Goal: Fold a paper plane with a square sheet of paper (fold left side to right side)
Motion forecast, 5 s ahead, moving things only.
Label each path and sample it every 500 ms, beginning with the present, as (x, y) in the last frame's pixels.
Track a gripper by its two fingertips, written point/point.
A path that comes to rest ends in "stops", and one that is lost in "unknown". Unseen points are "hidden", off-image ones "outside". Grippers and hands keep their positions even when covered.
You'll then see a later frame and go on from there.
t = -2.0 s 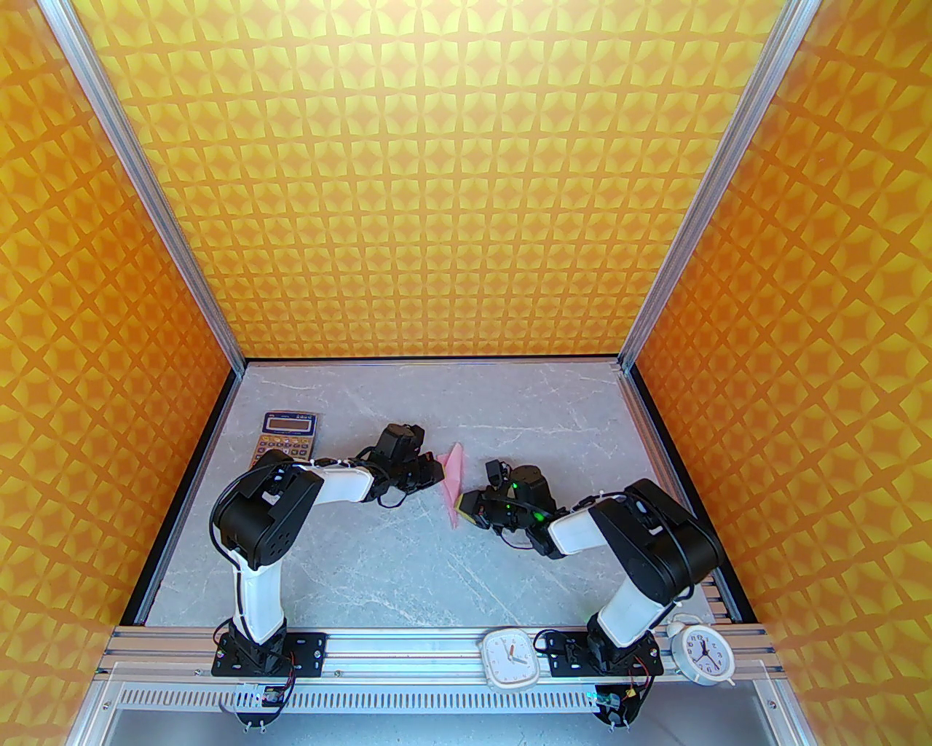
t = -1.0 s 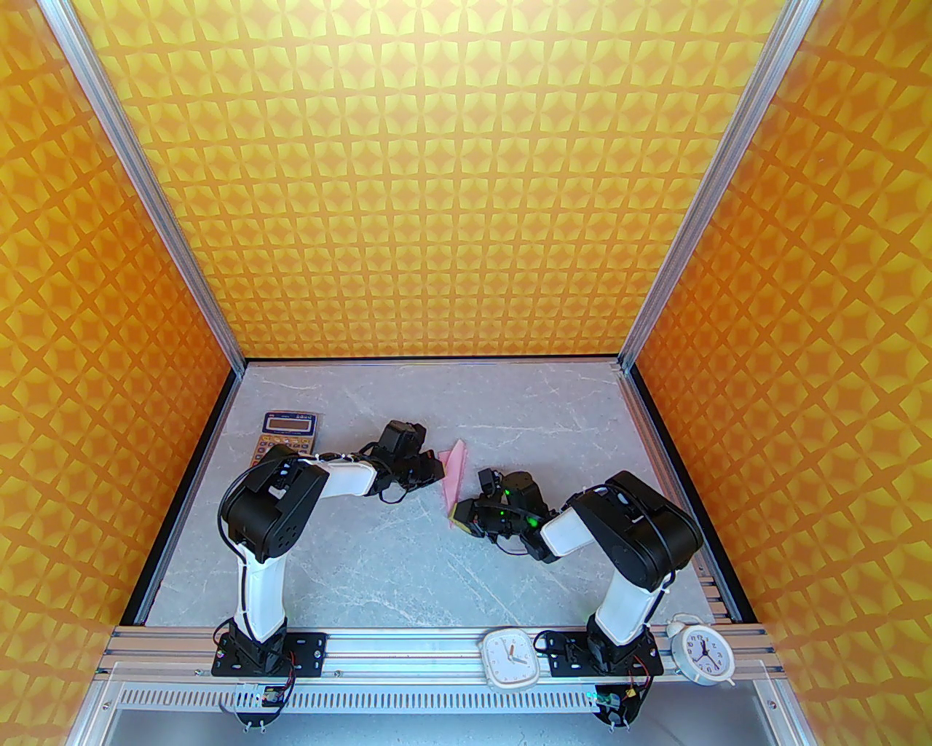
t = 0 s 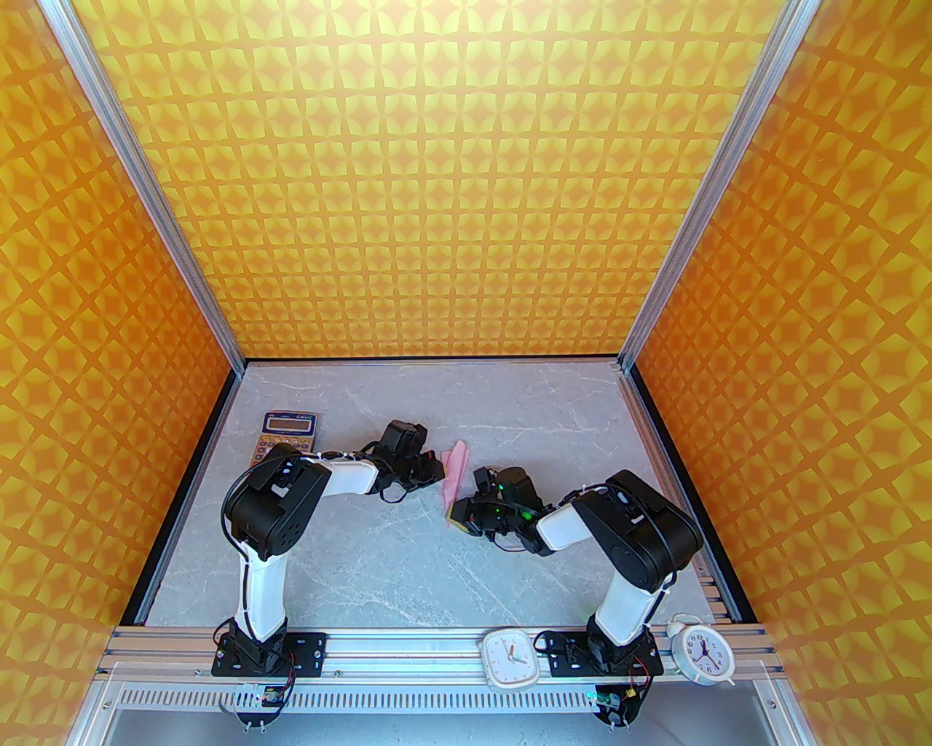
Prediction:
right gripper: (450, 522)/(453, 517) (450, 522)/(453, 517) (450, 522)/(453, 517) (451, 522)/(454, 517) (451, 522)/(454, 517) (451, 522)/(454, 517) (451, 522)/(454, 517) (453, 511)/(456, 506) (453, 493)/(456, 488) (453, 497)/(456, 493) (457, 482)/(460, 478)

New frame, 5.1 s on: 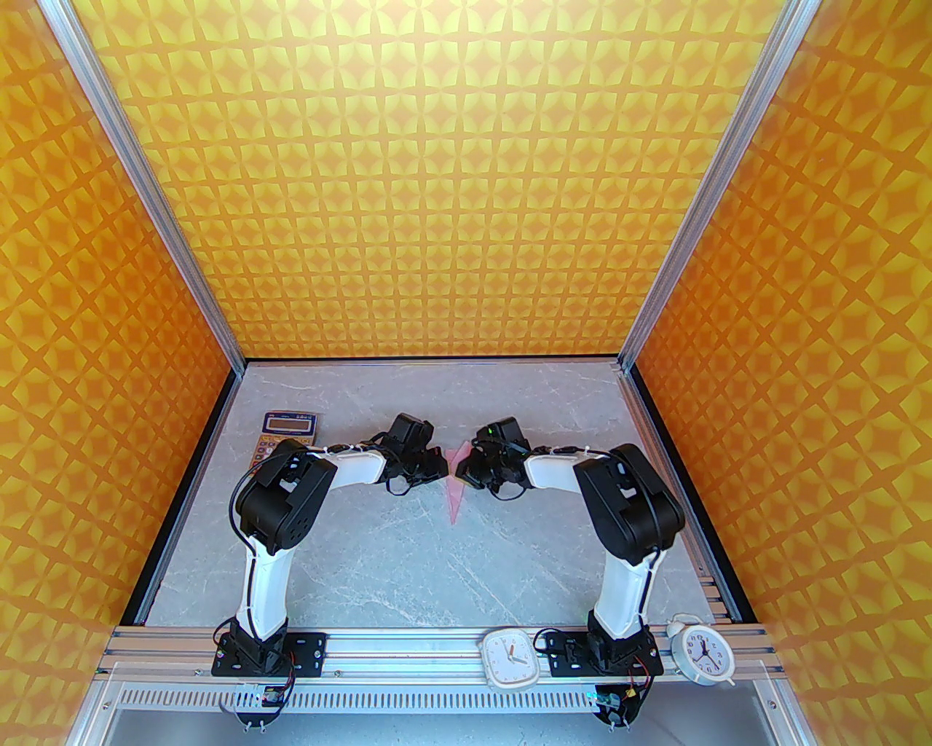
left gripper: (447, 474)/(446, 469) (447, 474)/(446, 469) (445, 472)/(443, 467) (453, 483)/(451, 478) (466, 504)/(465, 499) (464, 509)/(463, 505) (463, 515)/(461, 510) (460, 523)/(458, 519) (457, 517)/(456, 513) (458, 498)/(457, 494) (460, 503)/(459, 498)

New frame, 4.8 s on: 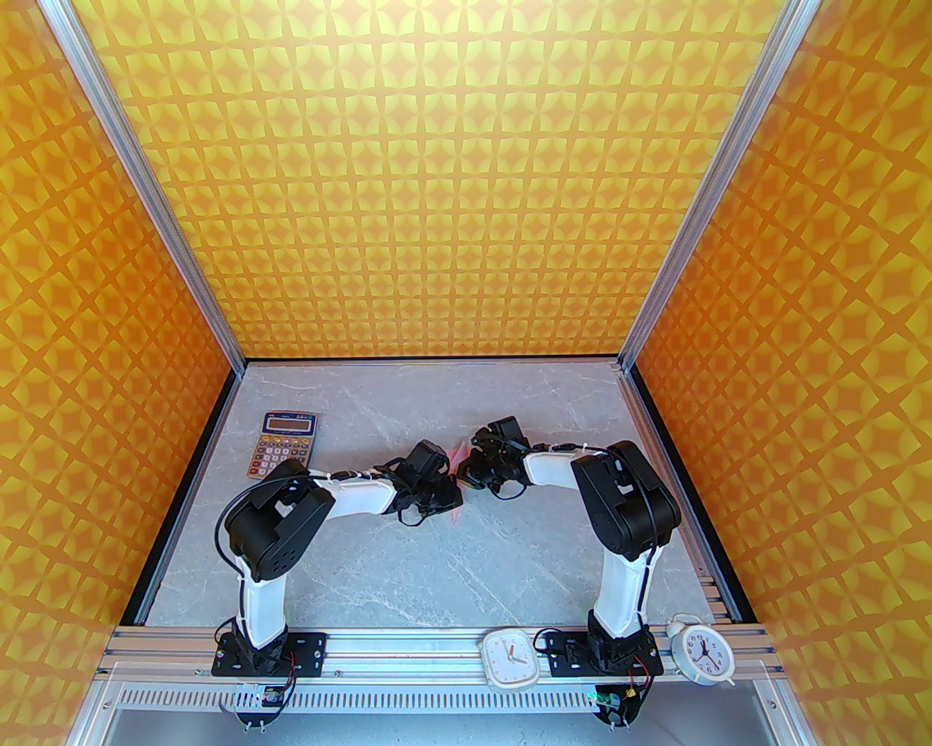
left gripper: (460, 503)/(459, 498) (460, 503)/(459, 498) (465, 497)/(464, 492) (464, 499)/(462, 495) (462, 500)/(461, 496) (462, 501)/(460, 497) (462, 501)/(460, 497) (462, 502)/(460, 498) (457, 506)/(456, 502) (451, 511)/(450, 506) (446, 516)/(444, 510)
right gripper: (459, 479)/(462, 475) (459, 479)/(462, 475) (460, 479)/(463, 475) (460, 479)/(463, 475) (470, 469)/(472, 464) (481, 455)/(484, 451) (498, 444)/(501, 440) (473, 466)/(475, 462) stops

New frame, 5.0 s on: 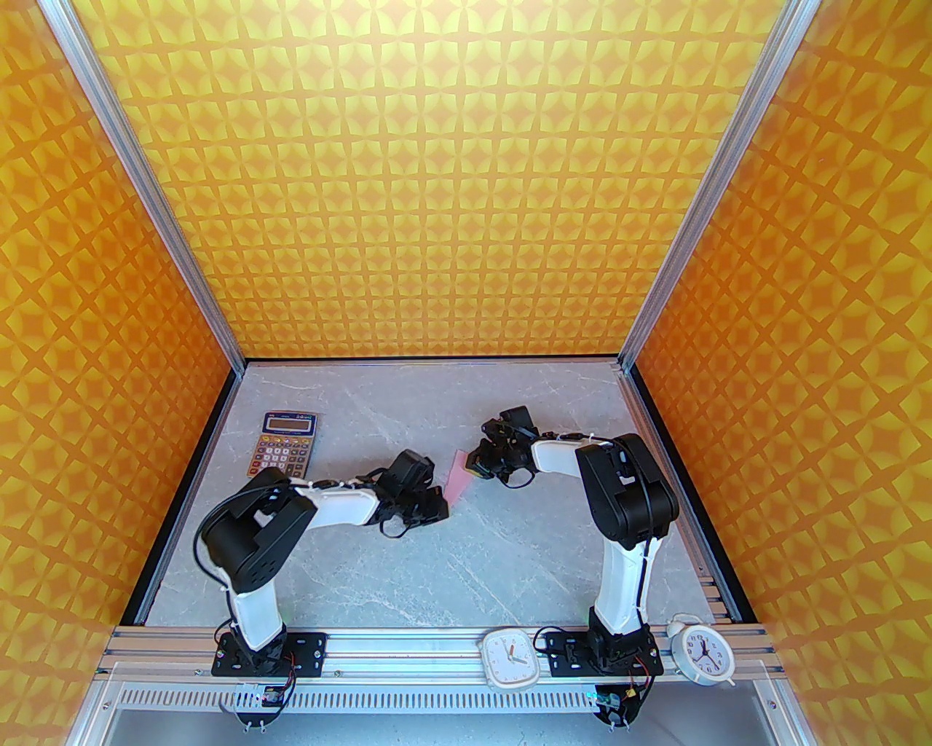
left gripper: (446, 516)/(444, 510) (440, 510)/(437, 500) (430, 485)/(420, 472) (426, 471)/(411, 456) (430, 471)/(413, 456) (435, 471)/(415, 456) (447, 478)/(427, 463) (462, 488)/(443, 471) (464, 495)/(445, 477) stops
right gripper: (467, 471)/(470, 465) (476, 465)/(469, 453) (472, 466)/(453, 456) (470, 469)/(448, 460) (473, 476)/(457, 468) (476, 484)/(466, 475) (477, 485)/(471, 478) stops

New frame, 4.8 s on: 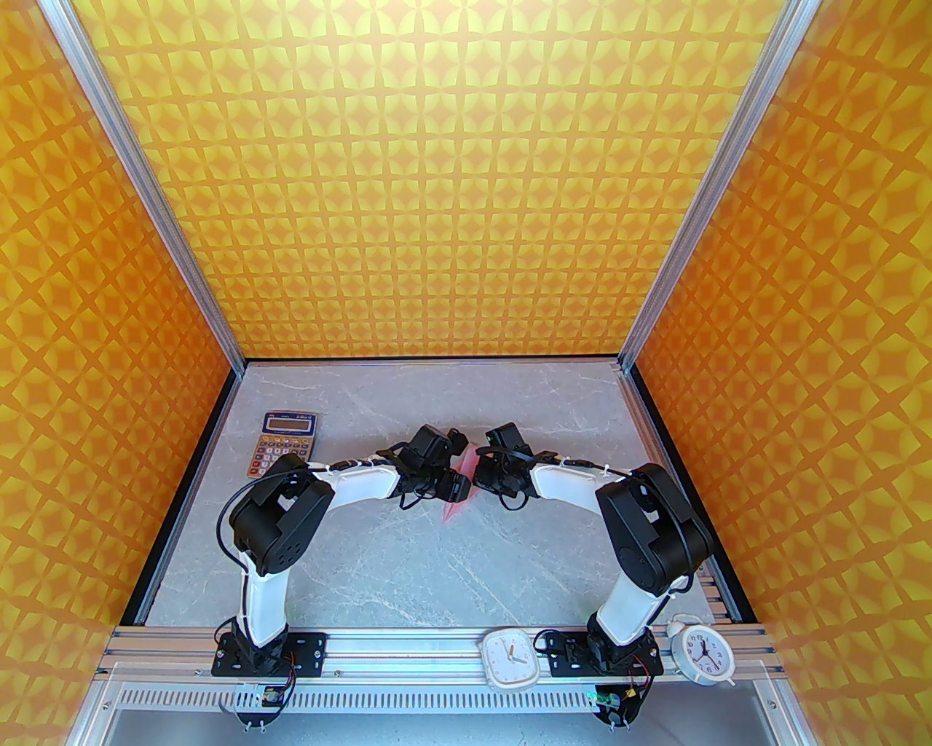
pink folded paper plane: (465, 482) (466, 482) (463, 479) (443, 469) (432, 465) (434, 465) (430, 463) stops
left gripper: (465, 494)/(447, 478) (465, 495)/(454, 484) (461, 493)/(454, 486) (443, 485)/(436, 479) (433, 479)/(426, 474) (437, 479)/(421, 470) (441, 473)/(416, 460) (375, 451)/(339, 435) (320, 444)/(274, 435) (310, 448)/(257, 447) (309, 444)/(255, 446)
right gripper: (478, 485)/(475, 479) (480, 486)/(475, 478) (492, 481)/(480, 470) (515, 470)/(491, 457) (515, 473)/(491, 461) (514, 475)/(491, 463) (523, 469)/(500, 455) (541, 467)/(569, 466) (548, 453)/(608, 460) (545, 441)/(603, 445) (543, 444)/(601, 449)

